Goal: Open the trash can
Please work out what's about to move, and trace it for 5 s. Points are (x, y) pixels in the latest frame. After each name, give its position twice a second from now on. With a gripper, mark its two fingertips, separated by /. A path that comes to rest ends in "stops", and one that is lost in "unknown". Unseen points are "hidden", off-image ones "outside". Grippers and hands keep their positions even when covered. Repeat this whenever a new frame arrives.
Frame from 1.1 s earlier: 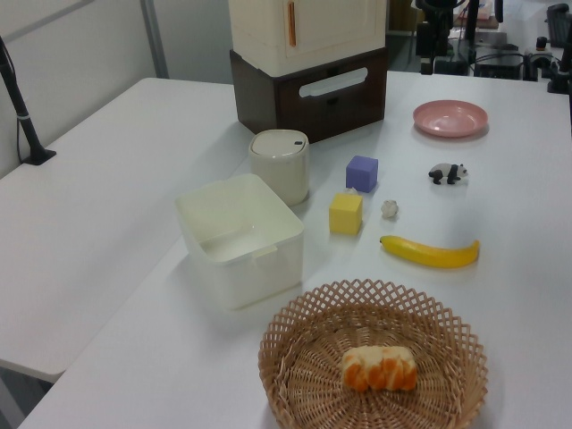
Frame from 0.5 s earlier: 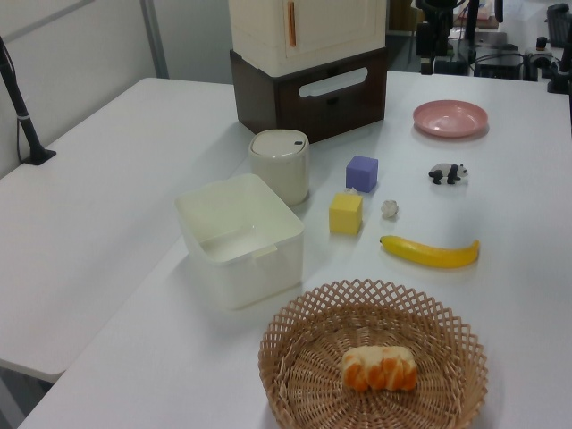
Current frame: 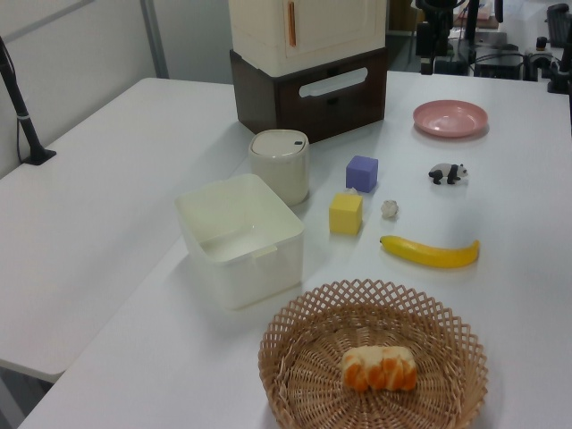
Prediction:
gripper: (441, 57)/(427, 75) (440, 58)/(429, 75) (438, 65)/(430, 83) (437, 67)/(429, 85) (434, 65)/(425, 83) (430, 75)/(425, 83) (427, 80)/(427, 80) (390, 78)/(390, 78) (344, 88)/(344, 88) (319, 111)/(318, 111) (295, 130)/(295, 130)

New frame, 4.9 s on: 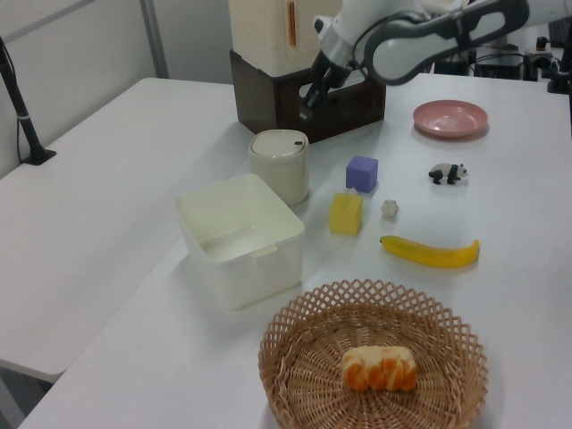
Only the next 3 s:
gripper: (300, 123)/(300, 123) (294, 139)/(293, 139) (292, 138)/(292, 139) (302, 107)/(302, 107) (364, 90)/(364, 90) (413, 71)/(412, 73) (426, 66)/(421, 82)

